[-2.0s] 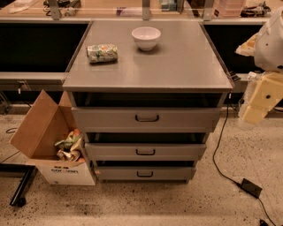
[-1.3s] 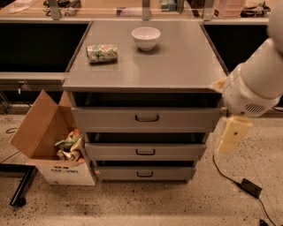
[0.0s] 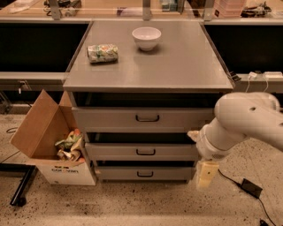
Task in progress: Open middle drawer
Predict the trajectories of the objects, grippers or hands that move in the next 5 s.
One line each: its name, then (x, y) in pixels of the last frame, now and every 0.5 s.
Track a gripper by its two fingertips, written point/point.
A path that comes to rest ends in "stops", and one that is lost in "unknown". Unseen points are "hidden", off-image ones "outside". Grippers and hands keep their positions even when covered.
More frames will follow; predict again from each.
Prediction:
robot gripper: (187, 133)/(201, 188) (184, 148)/(199, 198) (181, 155)/(197, 203) (179, 155)/(194, 200) (174, 144)/(187, 186) (172, 140)/(183, 177) (171, 141)/(177, 169) (170, 144)/(172, 160) (171, 148)/(172, 161) (171, 151)/(172, 164) (171, 152)/(173, 167)

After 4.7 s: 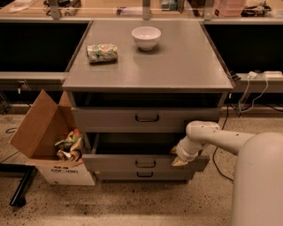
robot gripper: (171, 152)/(172, 165) (171, 153)/(173, 168) (170, 152)/(176, 174) (170, 152)/(179, 182) (170, 151)/(183, 189) (171, 156)/(179, 182) (173, 160)/(175, 174) (172, 160)/(174, 174) (172, 161)/(174, 175) stops

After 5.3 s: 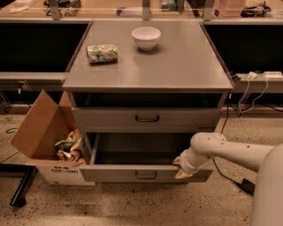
grey drawer with black handle: (146, 159) (146, 159) (146, 159) (146, 160) (146, 160) (146, 163) (146, 164) (146, 164) (146, 166) (146, 168) (146, 168)
robot gripper: (173, 163)/(176, 177) (173, 161)/(181, 189) (172, 154)/(185, 195) (170, 159)/(183, 197) (172, 164)/(182, 196) (173, 170)/(179, 190) (173, 173)/(177, 188) (174, 174)/(178, 189) (174, 177)/(178, 192) (175, 180)/(178, 196) (175, 181)/(178, 197)

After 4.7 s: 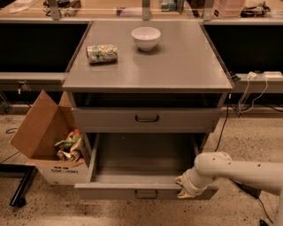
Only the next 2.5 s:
robot gripper: (175, 181)/(178, 197) (175, 181)/(178, 197) (174, 181)/(178, 198) (172, 177)/(185, 213) (172, 166)/(189, 212) (172, 160)/(191, 209)

